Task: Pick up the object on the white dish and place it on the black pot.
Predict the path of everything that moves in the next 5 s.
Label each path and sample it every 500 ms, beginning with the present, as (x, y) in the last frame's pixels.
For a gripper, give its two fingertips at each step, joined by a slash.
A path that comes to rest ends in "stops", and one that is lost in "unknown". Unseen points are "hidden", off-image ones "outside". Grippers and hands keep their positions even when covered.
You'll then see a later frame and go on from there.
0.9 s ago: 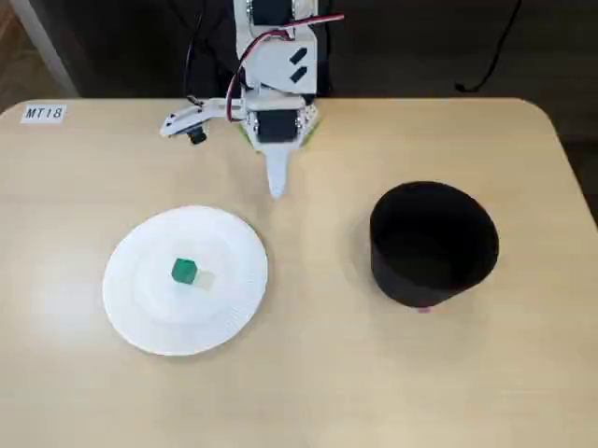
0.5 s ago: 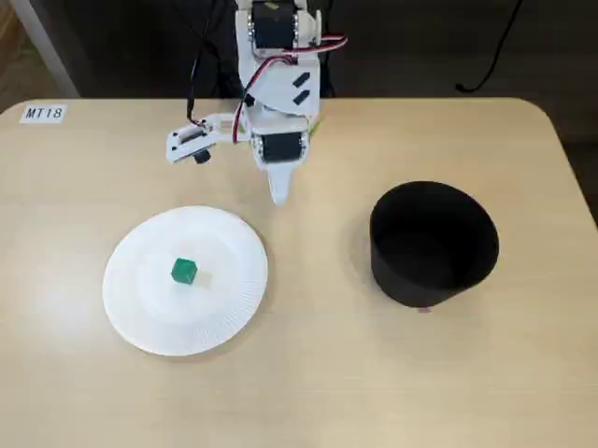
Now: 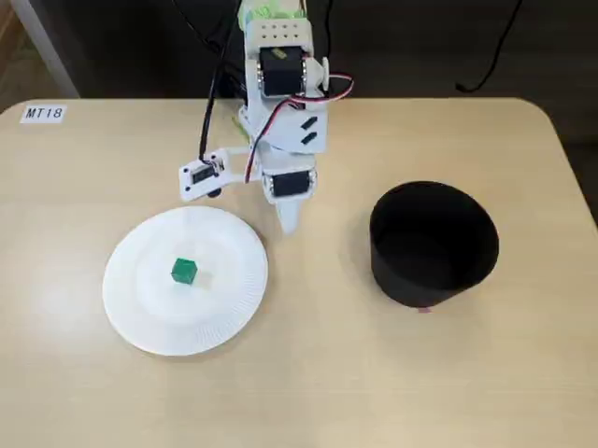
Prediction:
small green cube: (184, 272) (184, 272) (184, 272) (184, 272) (184, 272) (184, 272) (184, 272) (187, 269) (191, 256) (187, 236) (278, 216)
white robot gripper: (288, 232)/(288, 225) (285, 272)/(285, 261) (231, 277)/(233, 268) (185, 282)/(190, 271) (173, 288)/(186, 262) (165, 295)/(188, 256) (171, 295)/(191, 259) (178, 282)/(193, 258) (185, 269)/(196, 250) (179, 250)/(192, 232) (278, 229)/(278, 212)

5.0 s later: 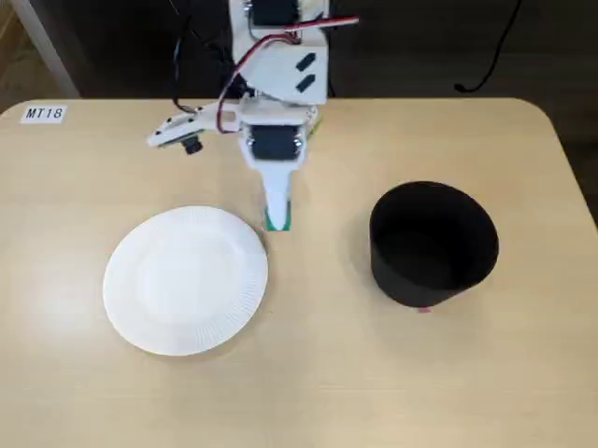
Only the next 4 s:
small green cube: (278, 216) (413, 188) (428, 224) (438, 250) (443, 258) (446, 262) stops
white robot gripper: (278, 229)/(278, 212) (425, 196)/(406, 182) (440, 234)/(420, 217) (449, 259)/(428, 241) (445, 254)/(425, 241) (421, 236)/(417, 231) (314, 177)/(312, 172) (288, 197)/(288, 190) (287, 209)/(287, 202)

